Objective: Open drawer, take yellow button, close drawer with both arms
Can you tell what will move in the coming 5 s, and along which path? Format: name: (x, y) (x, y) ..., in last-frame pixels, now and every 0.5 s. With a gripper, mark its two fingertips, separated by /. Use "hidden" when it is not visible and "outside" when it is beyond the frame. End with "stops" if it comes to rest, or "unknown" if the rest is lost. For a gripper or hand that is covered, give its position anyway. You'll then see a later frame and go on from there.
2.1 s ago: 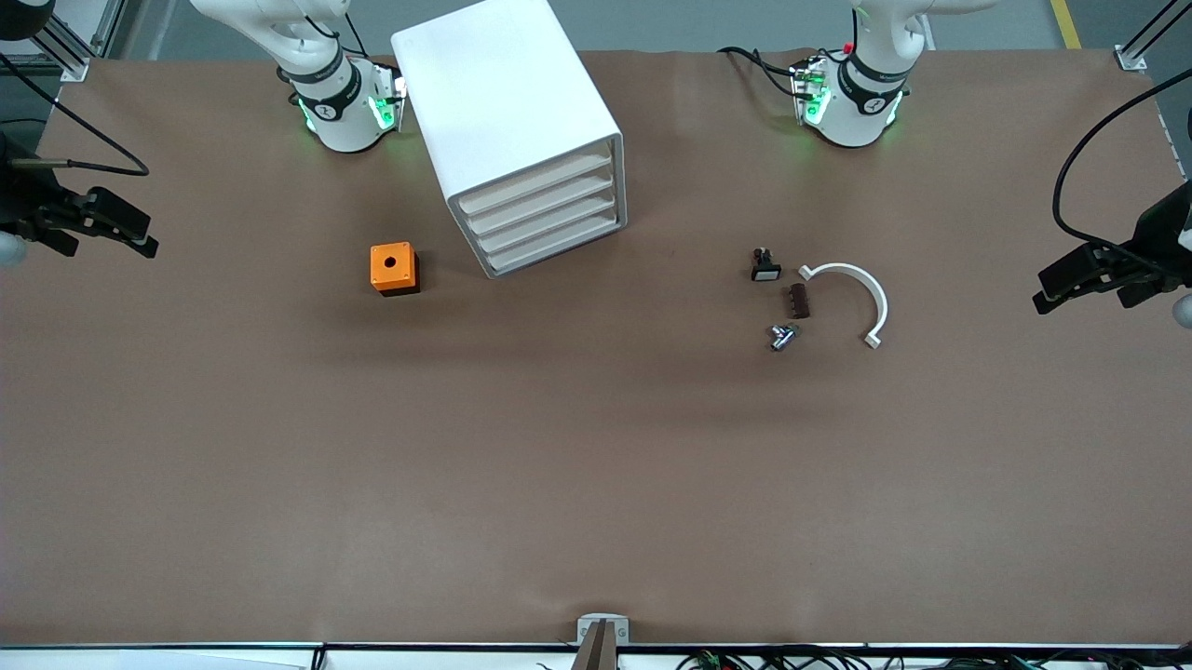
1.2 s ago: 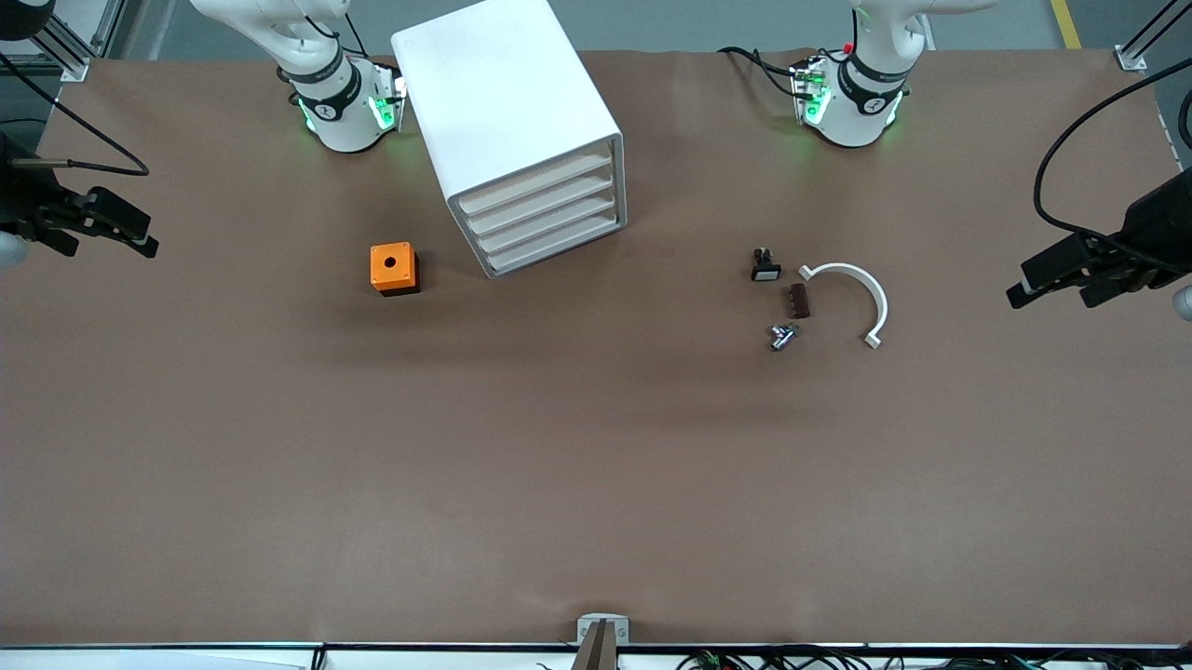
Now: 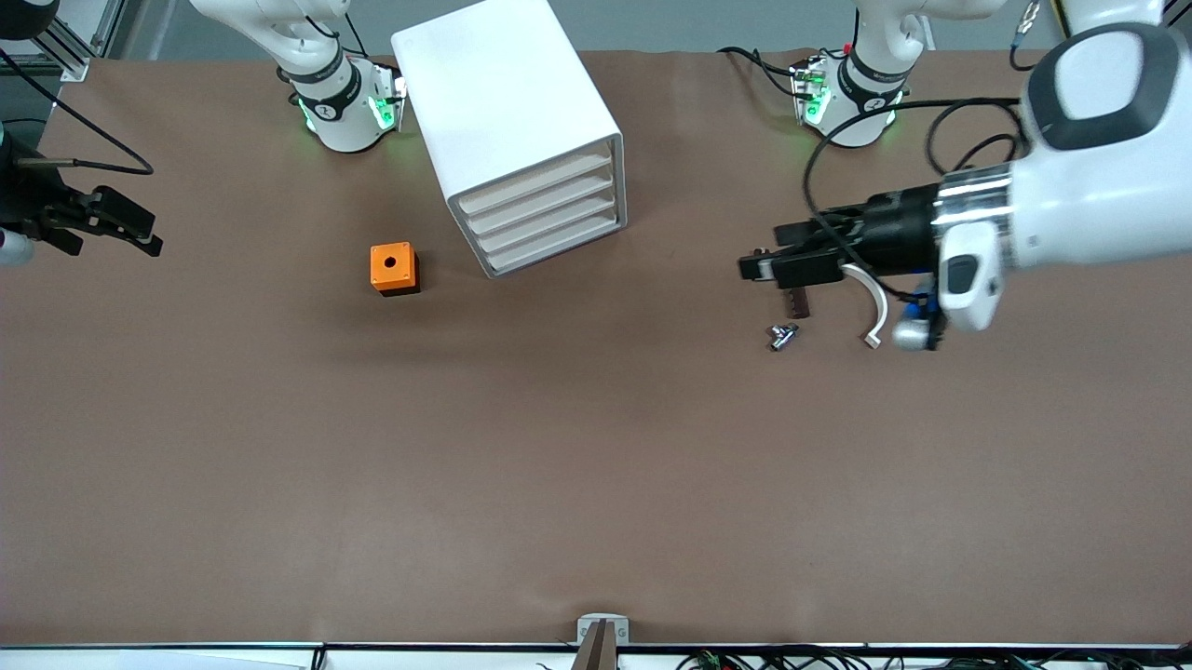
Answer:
white drawer: (509, 117) (509, 117) (509, 117) (509, 117) (509, 117) (509, 117) (509, 117) (509, 117) (509, 117) (515, 131) (529, 161)
robot's left gripper: (737, 268)/(770, 237) (645, 284)/(679, 233) (613, 289)/(637, 231) (626, 264)/(635, 216) (613, 225)/(617, 185) (598, 191)/(599, 168) (592, 177)/(591, 158) (579, 157)/(578, 141) (577, 147)/(577, 143) (580, 152)/(580, 149) (596, 182)/(596, 179)
robot's right gripper: (82, 248)/(156, 249) (83, 248)/(156, 249) (83, 248)/(156, 249) (83, 248)/(157, 249) (84, 247)/(157, 248) (83, 247)/(157, 248) (96, 249)/(167, 250) (135, 301)/(200, 301) (212, 292)/(272, 309) (331, 262)/(383, 294) (420, 223)/(468, 260)

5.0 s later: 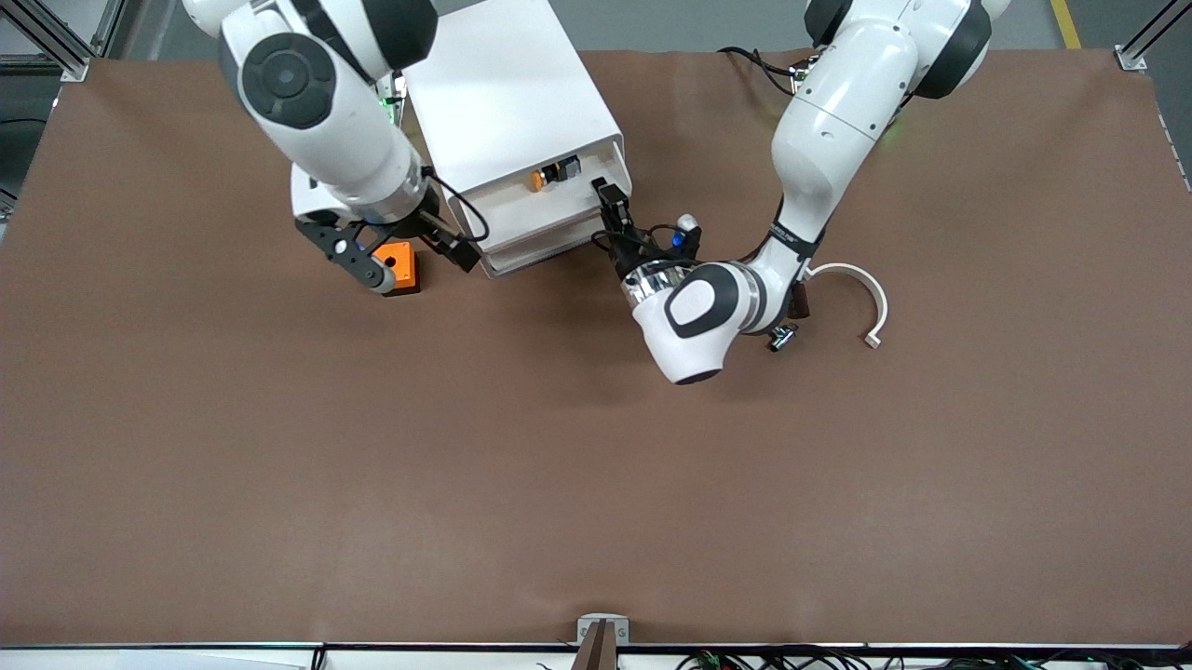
white drawer: (529, 160) (540, 184) (551, 207) (561, 227) stops
yellow push button with black body: (555, 175) (567, 198) (580, 221) (590, 241) (584, 246) (579, 251) (532, 276) (390, 344) (247, 413) (244, 435) (259, 451)
robot's left gripper: (595, 180)/(595, 178) (610, 209)/(610, 205) (627, 236)/(627, 233) (637, 250)/(637, 246) (639, 268)/(640, 252) (647, 329)/(668, 283) (671, 368)/(699, 313) (668, 384)/(704, 339) (635, 378)/(682, 344) (610, 359)/(661, 332) (590, 344)/(641, 321)
robot's right gripper: (418, 224)/(466, 262) (495, 204)/(538, 244) (548, 191)/(585, 231) (570, 207)/(601, 247) (588, 213)/(616, 250) (602, 230)/(613, 245) (557, 243)/(571, 258) (350, 325)/(370, 335) (245, 389)/(265, 394) (230, 414)/(248, 417) (256, 430)/(275, 432)

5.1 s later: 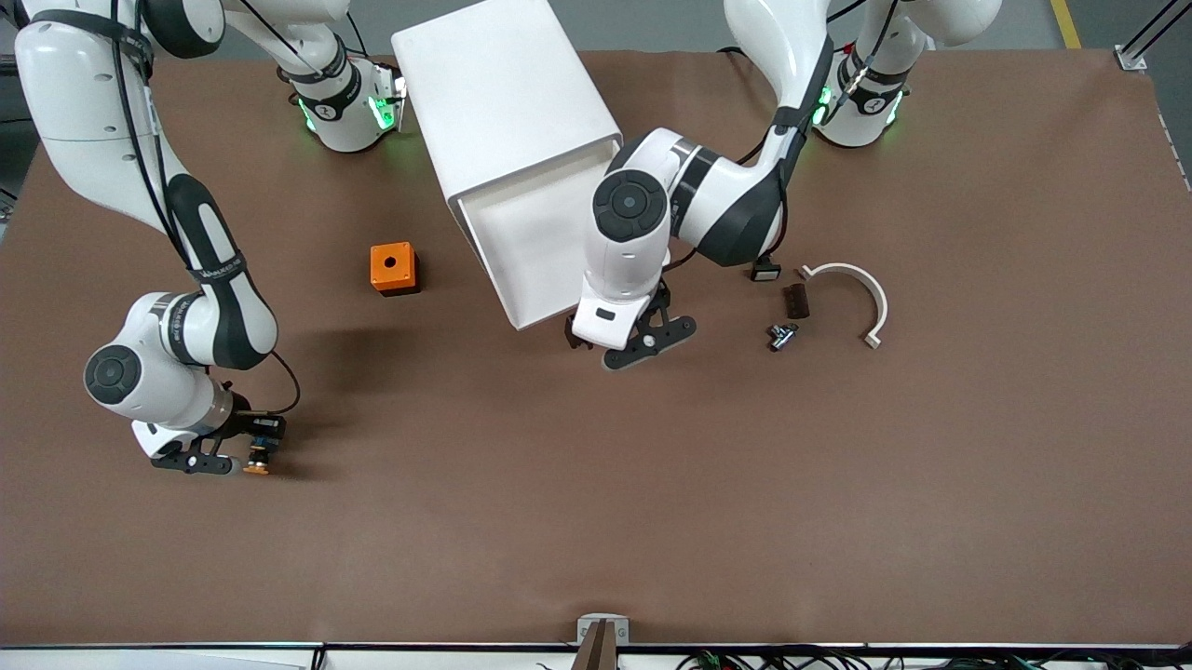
white drawer: (561, 227) (554, 214) (540, 185) (521, 144) (510, 119) stops
robot's left gripper: (588, 342)/(639, 319) (573, 314)/(624, 291) (548, 266)/(598, 245) (528, 235)/(576, 214) (516, 221)/(563, 199) (512, 213)/(558, 189) (519, 223)/(568, 197) (636, 216)/(696, 192) (853, 153)/(924, 141) (1010, 141)/(1085, 136) (1019, 161)/(1091, 161)
robot's right gripper: (253, 430)/(276, 433) (220, 421)/(271, 425) (171, 368)/(231, 371) (134, 315)/(200, 320) (133, 308)/(204, 310) (110, 285)/(182, 290) (68, 270)/(141, 279) (84, 267)/(156, 274) (98, 266)/(171, 271) (80, 268)/(153, 275) (74, 266)/(148, 273)

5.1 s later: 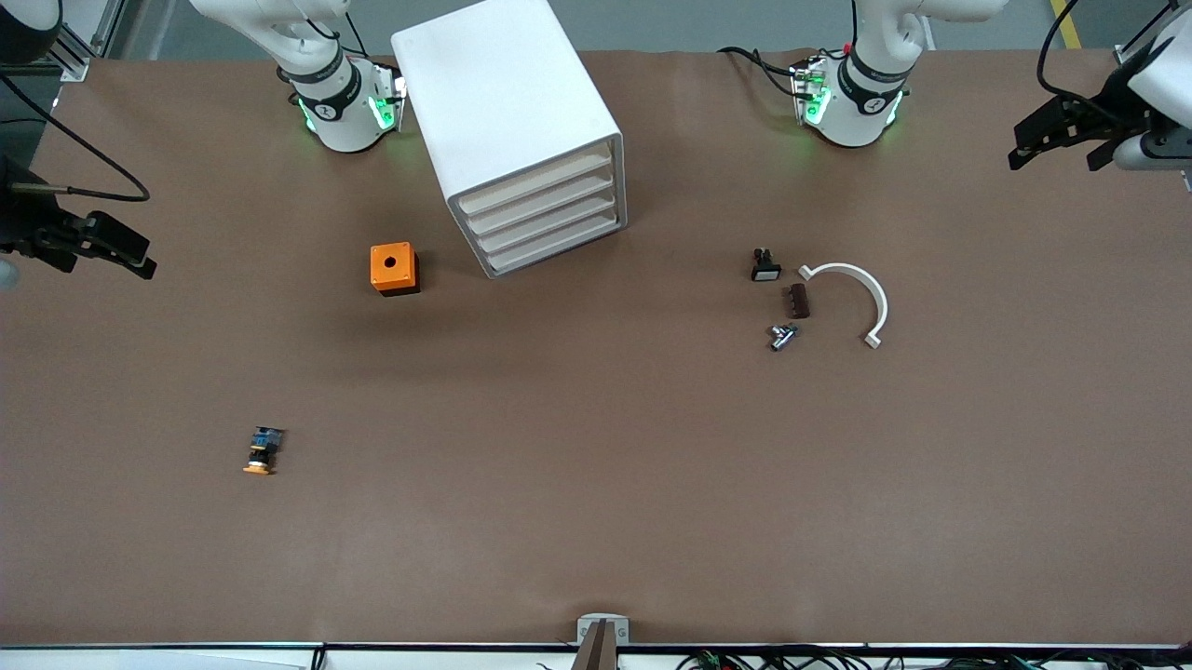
robot's left gripper: (1014, 164)/(1086, 165) (989, 210)/(1067, 207) (988, 229)/(1070, 226) (998, 262)/(1079, 257) (1012, 289)/(1090, 283) (1013, 290)/(1092, 285) (1002, 282)/(1080, 278) (1012, 281)/(1090, 276) (1022, 283)/(1100, 276) (1027, 285)/(1105, 278) unknown
robot's right gripper: (75, 265)/(149, 272) (77, 255)/(150, 259) (78, 256)/(152, 258) (79, 255)/(153, 257) (83, 254)/(156, 256) (86, 255)/(160, 256) (87, 253)/(161, 255) (91, 251)/(166, 252) stops

